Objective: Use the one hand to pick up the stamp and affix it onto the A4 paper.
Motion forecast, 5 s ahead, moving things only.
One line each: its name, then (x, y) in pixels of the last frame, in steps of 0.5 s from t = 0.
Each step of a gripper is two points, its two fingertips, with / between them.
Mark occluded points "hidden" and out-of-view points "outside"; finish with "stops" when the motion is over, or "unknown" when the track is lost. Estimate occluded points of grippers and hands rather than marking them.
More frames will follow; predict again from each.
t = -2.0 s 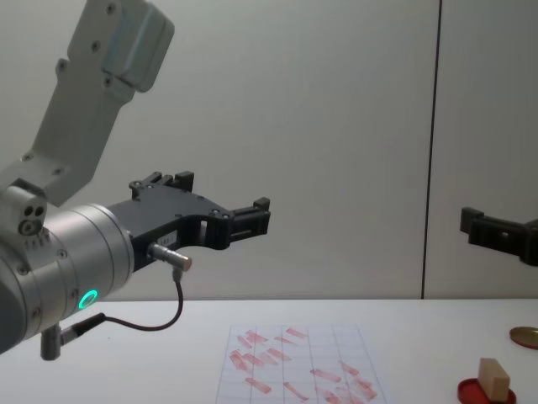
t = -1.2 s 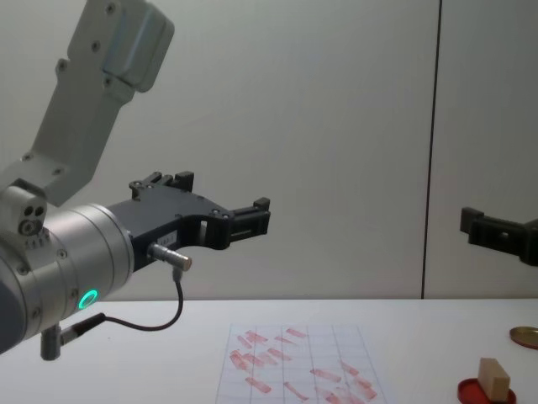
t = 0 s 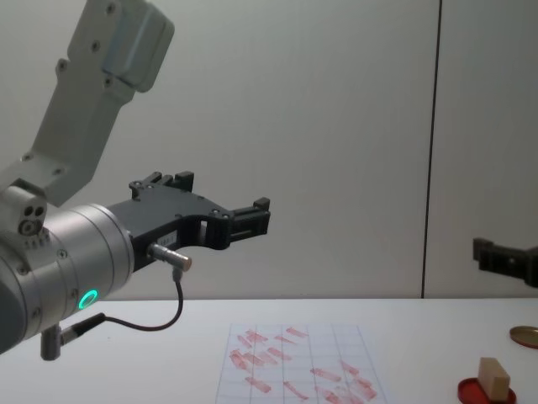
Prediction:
wooden block stamp: (494, 379) (494, 379) (494, 379) (494, 379) (494, 379) (494, 379) (494, 379) (497, 380) (491, 368) (450, 325) (382, 324)
robot's right gripper: (475, 250)/outside (484, 286)/outside (484, 316)/outside (478, 336)/outside (462, 347)/(529, 346) (455, 359)/(511, 358) (476, 365)/(504, 365) (489, 365)/(504, 364) (485, 358)/(500, 358) (444, 303)/(458, 302) (375, 300)/(389, 298)

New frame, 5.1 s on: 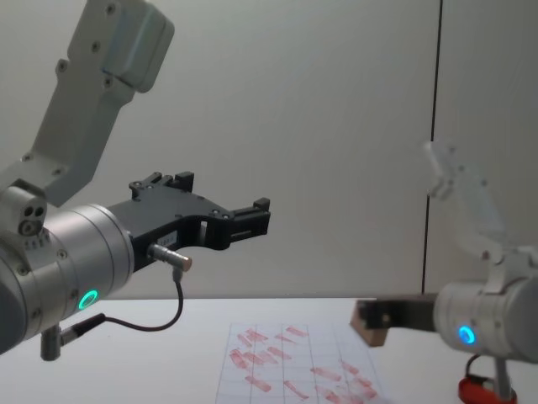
wooden block stamp: (368, 326) (339, 371) (329, 395) (324, 400) (319, 402) (320, 402) (314, 369) (323, 311) (377, 303) (442, 309) (462, 335)
robot's right gripper: (359, 308)/(372, 307) (323, 362)/(336, 357) (318, 388)/(331, 382) (308, 395)/(321, 389) (306, 402)/(318, 398) outside/(320, 400) (302, 363)/(315, 358) (308, 288)/(321, 284) (365, 280)/(379, 276) (431, 294)/(445, 290) (463, 318)/(477, 315)

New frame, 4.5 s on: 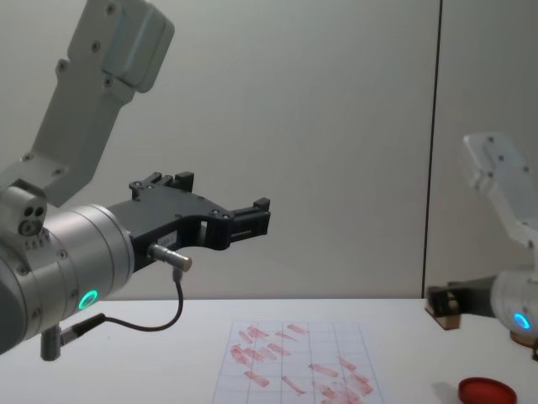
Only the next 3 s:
wooden block stamp: (442, 309) (462, 335) (481, 361) (494, 377) (499, 379) stops
robot's right gripper: (431, 294)/(445, 290) (463, 318)/(477, 315) (472, 349)/(486, 346) (476, 366)/(501, 360) (459, 348)/(513, 336) (462, 295)/(527, 282) (480, 264)/outside

